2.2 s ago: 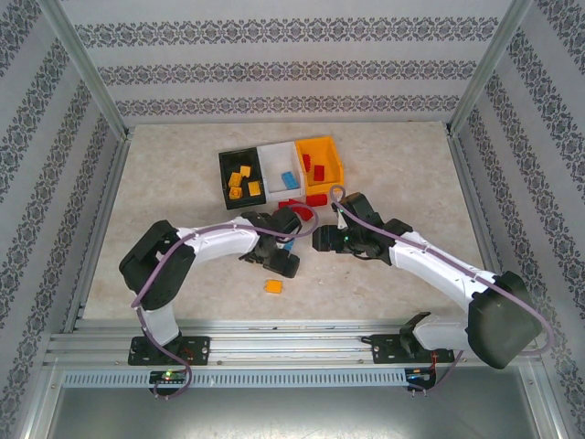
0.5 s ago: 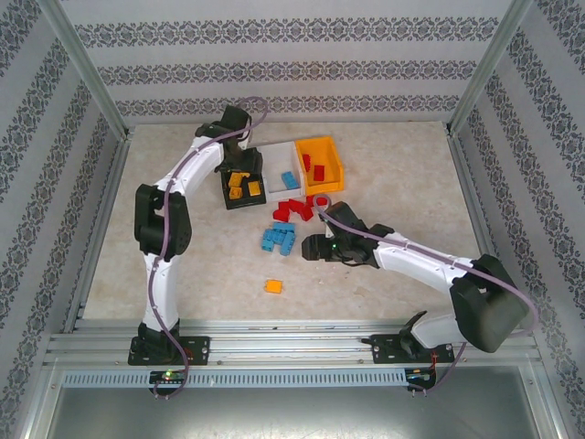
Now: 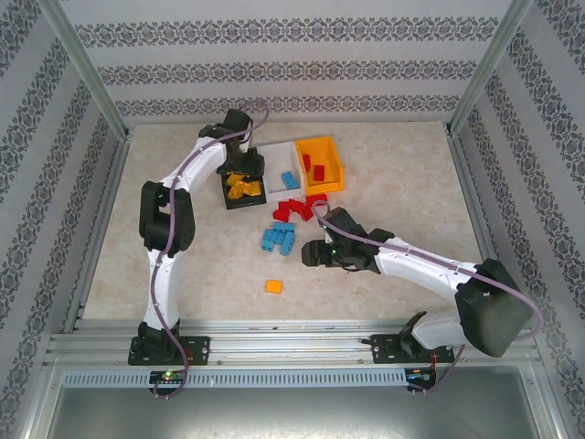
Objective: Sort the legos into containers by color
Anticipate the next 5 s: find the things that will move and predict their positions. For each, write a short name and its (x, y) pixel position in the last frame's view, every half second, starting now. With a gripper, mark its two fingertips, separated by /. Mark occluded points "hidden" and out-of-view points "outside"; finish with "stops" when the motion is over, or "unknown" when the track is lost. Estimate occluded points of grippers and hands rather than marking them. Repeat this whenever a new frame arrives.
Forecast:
orange lego brick: (273, 286) (273, 286) hidden hidden hidden hidden (248, 174) stops
long blue lego brick: (288, 243) hidden hidden (288, 243) (288, 243) (288, 243) (288, 243) (288, 243) (288, 243) (288, 243) (282, 232)
robot's left gripper: (233, 171)/(256, 172) (225, 187)/(251, 184) (215, 213)/(242, 208) (199, 220)/(227, 213) (193, 226)/(220, 218) (198, 226)/(223, 218) (198, 228)/(223, 221) (208, 233)/(234, 228) (235, 251)/(265, 258) stops
robot's right gripper: (306, 256)/(325, 256) (271, 287)/(290, 278) (271, 299)/(285, 282) (270, 291)/(279, 281) (275, 270)/(282, 265) (257, 204)/(265, 204) (243, 160)/(259, 163) (271, 193)/(289, 195) (301, 248)/(319, 250) (280, 242)/(297, 243) (286, 246)/(293, 246)

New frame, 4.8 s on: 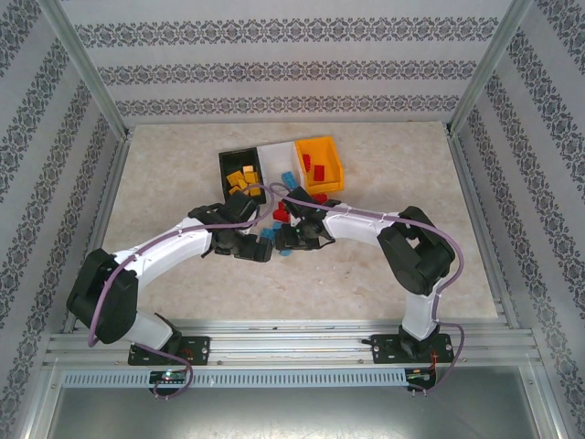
black bin: (242, 178) (242, 178) (242, 178) (242, 178) (242, 178) (242, 178) (245, 181) (251, 184) (256, 187) stops
white bin: (282, 172) (282, 172) (282, 172) (282, 172) (282, 172) (282, 172) (284, 173) (289, 174) (293, 175) stops
orange bin: (320, 166) (320, 166) (320, 166) (320, 166) (320, 166) (320, 166) (323, 166) (327, 166) (331, 166) stops
orange lego brick: (243, 187) (243, 187) (243, 187) (243, 188) (243, 188) (243, 189) (246, 192) (252, 195) (256, 198) stops
long blue lego brick: (288, 243) (272, 216) (256, 189) (248, 180) (248, 182) (248, 183) (252, 185) (258, 188) (263, 190) stops
robot's left gripper: (236, 249)/(265, 254) (234, 252)/(262, 257) (222, 258)/(250, 261) (218, 270)/(247, 269) (215, 272)/(245, 271) (185, 251)/(217, 244) stops
robot's right gripper: (280, 246)/(294, 246) (297, 245)/(302, 245) (266, 198)/(271, 199) (242, 171)/(249, 172) (244, 178)/(255, 179) (235, 180)/(251, 178) (236, 180)/(251, 176) (245, 185)/(258, 179) (249, 184)/(263, 178) (253, 192)/(265, 185) (261, 188)/(264, 186)

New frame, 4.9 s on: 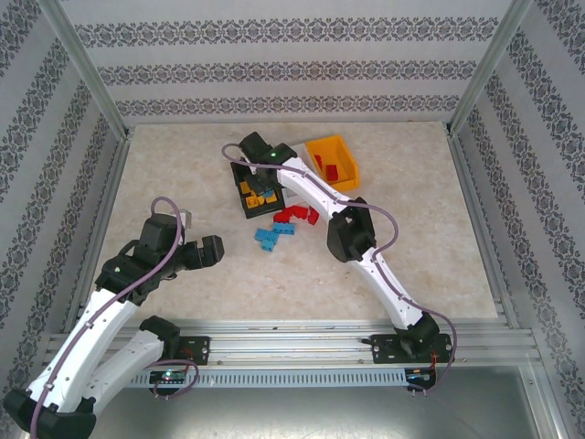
long blue lego brick: (266, 190) (265, 184) hidden hidden (288, 187) hidden (287, 186) (287, 186) hidden (287, 186) (287, 186)
long blue lego brick: (284, 228) (284, 228) (284, 228) (284, 228) hidden (278, 225) (267, 226) (263, 224) (282, 201) hidden (292, 175)
long blue lego brick: (267, 235) (267, 235) (267, 235) (267, 235) (267, 235) (267, 235) (255, 240) stops
robot's left gripper: (186, 250)/(218, 245) (187, 250)/(219, 246) (196, 251)/(227, 247) (202, 253)/(232, 248) stops
robot's right gripper: (260, 187)/(264, 186) (262, 180)/(265, 178) (289, 158)/(302, 155) (278, 214)/(295, 205) (280, 235)/(297, 225) (284, 231)/(298, 223) (271, 235)/(281, 228) (270, 233)/(273, 232) (288, 211)/(291, 210) (296, 180)/(310, 176) (260, 243)/(277, 232)

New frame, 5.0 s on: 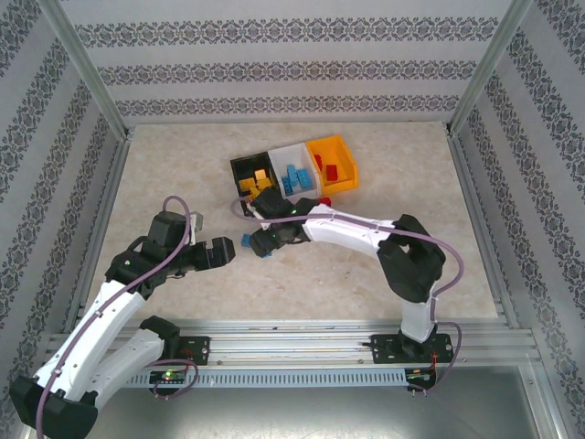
long blue lego brick: (252, 241) (252, 241) (252, 241) (252, 241) hidden hidden hidden hidden hidden (300, 171) (300, 171)
small blue lego brick: (265, 251) hidden hidden hidden (303, 187) stops
small red lego brick: hidden (315, 216) hidden (315, 216) hidden hidden hidden hidden (315, 216) (317, 217) (327, 217)
robot's right gripper: (259, 245)/(276, 235) (258, 255)/(272, 246) (275, 238)/(282, 234) (291, 173)/(306, 169) (261, 232)/(278, 222) (247, 247)/(263, 234) (250, 248)/(259, 240) (267, 232)/(274, 228) (286, 165)/(305, 162) (308, 213)/(328, 210) (316, 214)/(325, 214)

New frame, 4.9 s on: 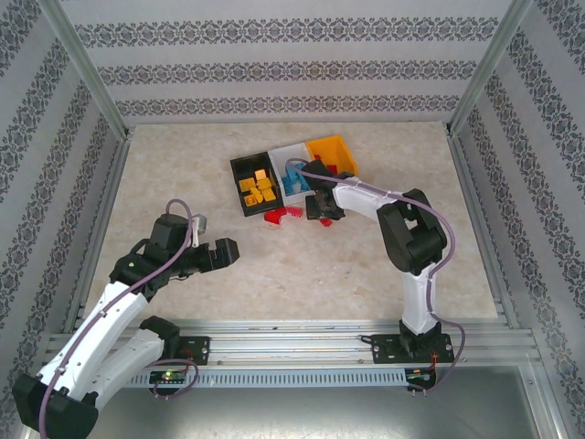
long red lego brick: hidden hidden (320, 204) hidden hidden hidden (333, 166) (327, 158) stops
small red lego brick: (325, 220) (335, 204) (341, 195) hidden (339, 167) (339, 167) hidden hidden (340, 168) stops
robot's left gripper: (209, 258)/(236, 251) (215, 257)/(241, 249) (244, 269)/(272, 265) (248, 261)/(276, 256) (246, 257)/(273, 253) (243, 257)/(270, 252) (242, 259)/(269, 254) (240, 261)/(268, 255) (248, 254)/(271, 246) (250, 251)/(261, 233) (248, 242)/(261, 228)
robot's right gripper: (314, 214)/(327, 213) (325, 214)/(331, 214) (336, 151)/(348, 152) (324, 198)/(345, 197) (307, 210)/(331, 206) (317, 211)/(334, 208) (335, 156)/(357, 156) (339, 188)/(364, 191) (322, 221)/(347, 223) (316, 220)/(340, 223) (303, 213)/(327, 215)

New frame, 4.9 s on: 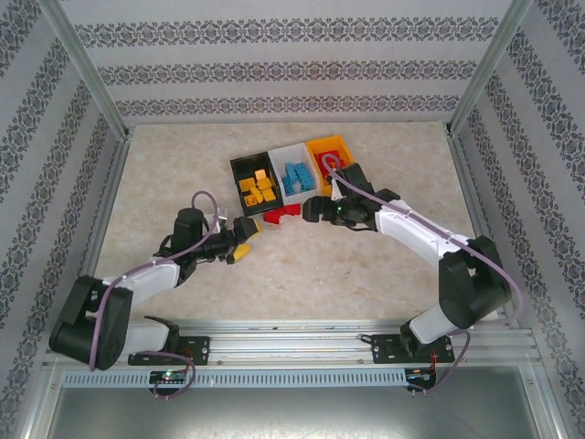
red lego brick: (272, 218) (272, 218) (272, 218) hidden (267, 221) (266, 221) (266, 221) hidden (300, 242) hidden hidden
robot's left gripper: (250, 246)/(261, 229) (237, 249)/(253, 236) (226, 257)/(245, 246) (224, 260)/(242, 249) (216, 242)/(238, 235) (202, 239)/(229, 236) stops
robot's right gripper: (307, 213)/(331, 216) (280, 217)/(303, 217) (265, 216)/(287, 215) (251, 229)/(273, 225) (253, 222)/(276, 215) (254, 223)/(274, 215) (262, 224)/(271, 221) (280, 234)/(293, 230) (278, 234)/(298, 227) (288, 247)/(312, 238) (294, 245)/(307, 240)

